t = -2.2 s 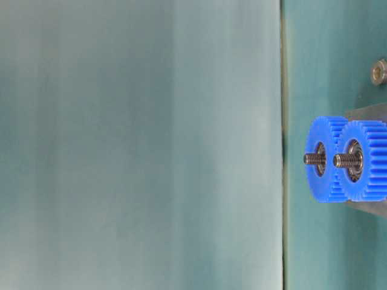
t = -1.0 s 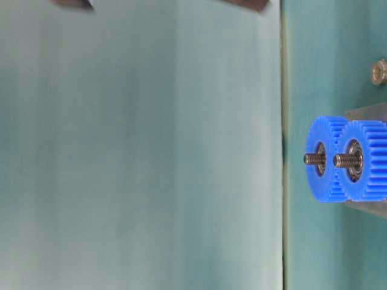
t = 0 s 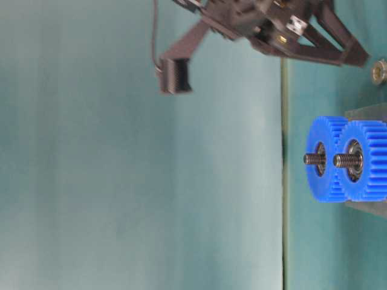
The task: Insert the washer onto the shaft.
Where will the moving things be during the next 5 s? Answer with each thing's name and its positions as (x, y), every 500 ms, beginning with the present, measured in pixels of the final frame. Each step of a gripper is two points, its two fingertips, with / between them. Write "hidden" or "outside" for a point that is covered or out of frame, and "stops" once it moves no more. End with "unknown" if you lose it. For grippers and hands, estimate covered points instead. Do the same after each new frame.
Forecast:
metal washer: (379, 72) (379, 72) (379, 72) (380, 74) (315, 109) (288, 149) (297, 162) (303, 161) (307, 161) hidden hidden
black robot gripper: (365, 62)/(366, 59) (386, 69)/(386, 65) (386, 74)/(386, 69) (386, 74)/(386, 71) (321, 108)/(320, 106) (294, 148)/(293, 145) (304, 162)/(303, 159) (311, 161)/(309, 159) (314, 162)/(313, 159) (321, 164)/(316, 159) (328, 115)/(312, 115)

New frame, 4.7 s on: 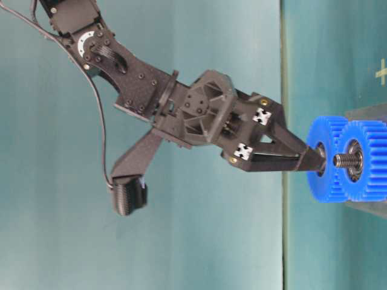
metal washer: hidden hidden hidden hidden hidden hidden (318, 103) (324, 156) (336, 162) (341, 163) (347, 163)
black robot gripper: (323, 165)/(317, 158) (331, 84)/(309, 89) (351, 50)/(332, 60) (381, 49)/(377, 59) (386, 50)/(386, 58) (377, 61)/(376, 63) (326, 98)/(324, 97) (335, 150)/(332, 149) (346, 159)/(343, 158) (351, 160)/(348, 159) (357, 162)/(354, 160)

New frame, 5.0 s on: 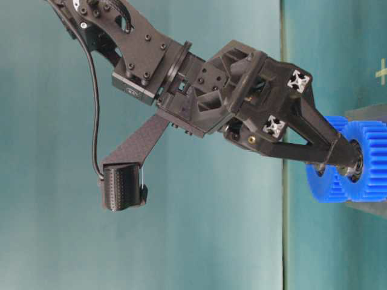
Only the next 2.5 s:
black robot gripper: (357, 162)/(354, 160) (339, 163)/(325, 161) (270, 108)/(252, 109) (247, 74)/(231, 79) (236, 40)/(223, 50) (230, 19)/(218, 34)

